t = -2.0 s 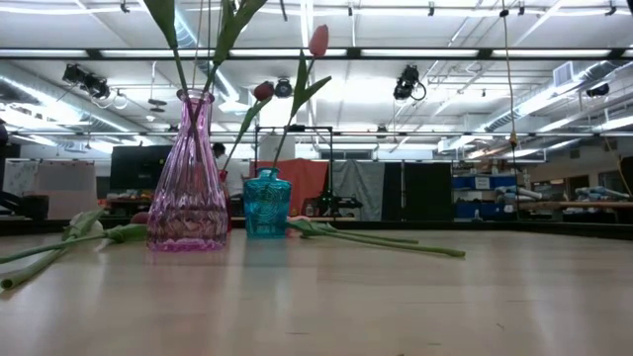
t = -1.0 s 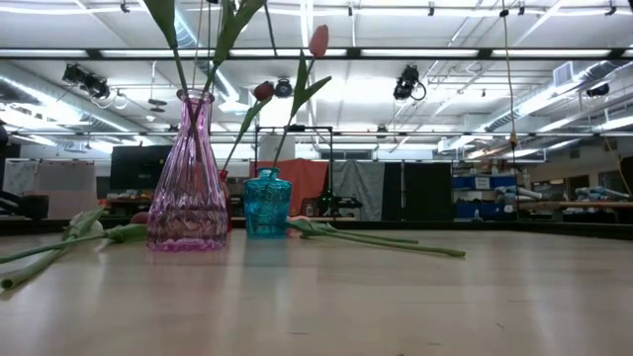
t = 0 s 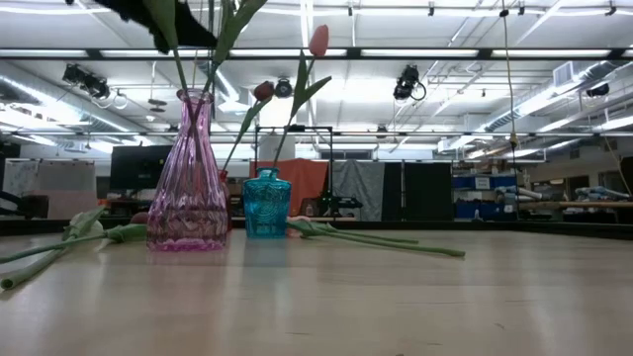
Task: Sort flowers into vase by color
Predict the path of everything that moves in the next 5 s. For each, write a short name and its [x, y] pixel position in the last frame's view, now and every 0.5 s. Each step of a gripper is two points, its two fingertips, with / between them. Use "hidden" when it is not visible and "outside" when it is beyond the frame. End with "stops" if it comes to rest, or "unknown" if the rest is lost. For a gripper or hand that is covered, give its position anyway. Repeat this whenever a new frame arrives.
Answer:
dark red tulip: [211, 35] [215, 71] [221, 103] [231, 127] [237, 133] stops
pink tulip: [346, 232] [346, 232] [346, 232] [346, 232] [346, 232] [346, 232] [359, 215] [386, 226] [394, 232] stops
robot's left gripper: [218, 46]/[218, 45] [222, 94]/[222, 93] [221, 129]/[222, 128] [220, 146]/[223, 144] [194, 118]/[198, 113] [186, 100]/[189, 92] [190, 64]/[190, 54] [188, 46]/[185, 32] [188, 40]/[184, 25] stops
robot's right gripper: outside outside outside outside [359, 154]/[368, 157] [374, 241]/[382, 238] [424, 235]/[425, 235] [429, 108]/[429, 108] [411, 142]/[416, 143] [393, 226]/[399, 224] [386, 237]/[391, 236]

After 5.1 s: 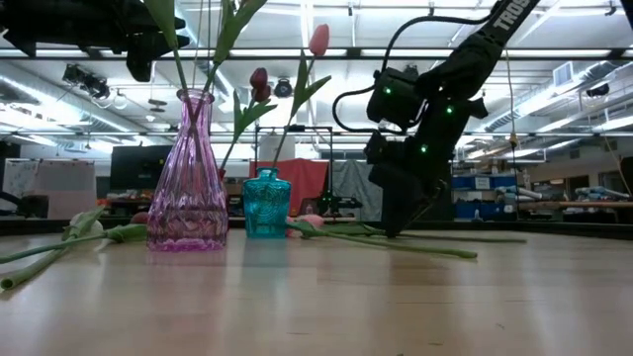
pink tulip: [389, 232] [394, 122] [369, 55] [311, 42] [272, 52] [260, 63] [252, 89] [247, 103] stops
pink tulip: [366, 240] [366, 240] [366, 240] [366, 240] [366, 240] [366, 240] [366, 240] [366, 240] [361, 240] [353, 239] [352, 240]
robot's right gripper: [392, 239]/[393, 239] [401, 136]/[401, 136] outside outside [272, 19]/[272, 19] [261, 43]/[261, 43] [248, 106]/[252, 107] [296, 159]/[302, 161] [320, 237]/[328, 235] [322, 210]/[328, 209] [334, 244]/[341, 241]

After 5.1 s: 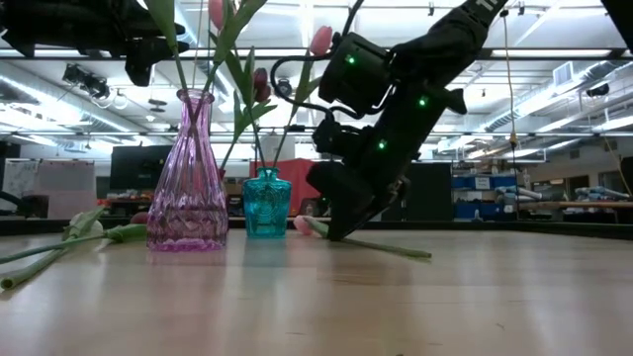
pink tulip: [352, 240] [378, 173] [403, 105] [421, 43] [373, 43] [309, 60] [272, 67] [257, 72] [253, 94] [252, 113] [253, 117]
robot's left gripper: [188, 47]/[184, 31] [188, 47]/[183, 31] [187, 48]/[183, 32] [187, 48]/[183, 32] [188, 48]/[184, 33] [188, 50]/[184, 35] [188, 50]/[184, 35] [188, 50]/[184, 35] [188, 51]/[184, 36] [187, 55]/[184, 40] [183, 70]/[178, 55]
robot's right gripper: [336, 247]/[342, 244] [392, 222]/[392, 222] [448, 133]/[448, 133] [410, 39]/[410, 39] outside [273, 8]/[273, 8] [247, 26]/[247, 26] [250, 35]/[250, 35] [246, 55]/[246, 55] [247, 97]/[251, 97] [295, 121]/[304, 122]

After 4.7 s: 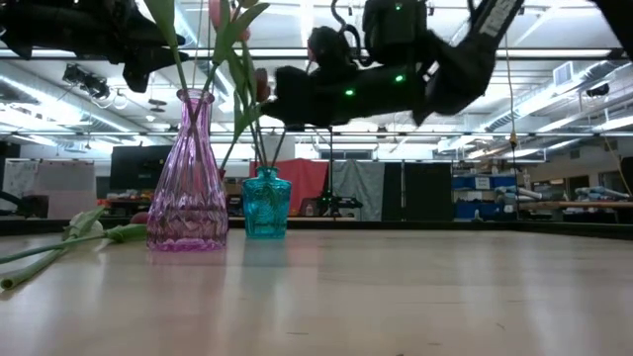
robot's left gripper: [187, 57]/[183, 42] [167, 99]/[164, 81] [174, 60]/[174, 40] [104, 65]/[110, 48] [135, 78]/[138, 61] [108, 91]/[117, 77] [80, 70]/[90, 51] [46, 95]/[60, 73] [35, 183]/[66, 170] [86, 242]/[119, 230] [73, 215]/[106, 207]
robot's right gripper: [260, 108]/[268, 109] [330, 111]/[338, 112] [351, 90]/[358, 91] [361, 102]/[369, 101] [364, 100]/[371, 98] [366, 106]/[372, 104] [371, 126]/[376, 124] [384, 111]/[388, 111] [371, 90]/[373, 92] [367, 87]/[367, 89] [373, 96]/[371, 98]

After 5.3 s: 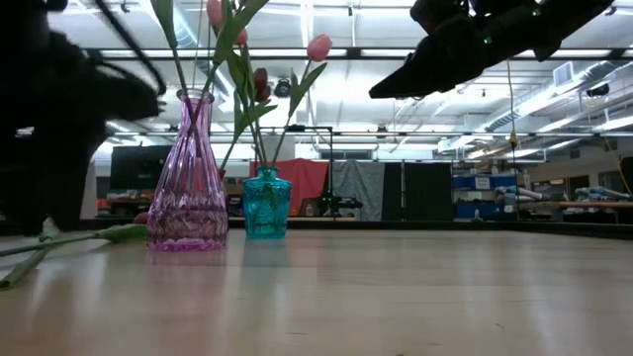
dark red tulip: [85, 236] [91, 237] [81, 231] [74, 231] [74, 235] [73, 235] [72, 236] [72, 236] [64, 234] [72, 176] [61, 75]
white tulip: [42, 249] [44, 243] [51, 229] [52, 226] [53, 228] [53, 228] [53, 228] [53, 228] [50, 228] [56, 232] [57, 232]
robot's left gripper: [41, 231]/[74, 227] [17, 259]/[22, 259] outside outside outside outside outside outside outside outside outside

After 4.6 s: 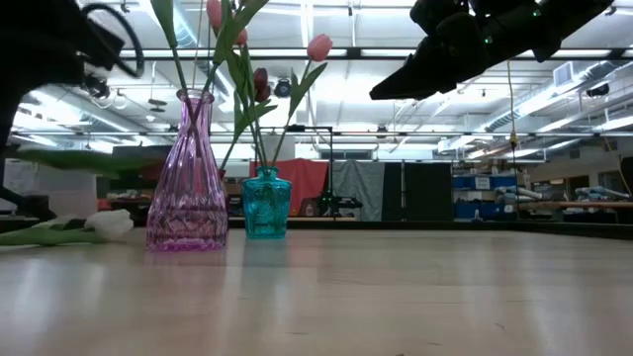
dark red tulip: [75, 162] [68, 72] [104, 55] [128, 48] [152, 40] [183, 33] [205, 39] [219, 50] [228, 72] [231, 99] [234, 120]
robot's left gripper: outside outside [90, 61]/[90, 61] [141, 73]/[141, 73] [148, 42]/[148, 42] [196, 19]/[196, 19] [206, 29]/[206, 29] [223, 66]/[223, 66] [228, 79]/[228, 79] [225, 116]/[226, 115] [197, 137]/[206, 132]
robot's right gripper: [374, 93]/[371, 97] [374, 95]/[371, 98] [372, 85]/[369, 90] [373, 84]/[369, 89] [372, 81]/[368, 86] [371, 75]/[367, 81] [373, 75]/[368, 81] [374, 78]/[368, 84] [376, 82]/[370, 87] [377, 84]/[371, 90] [378, 87]/[372, 93]

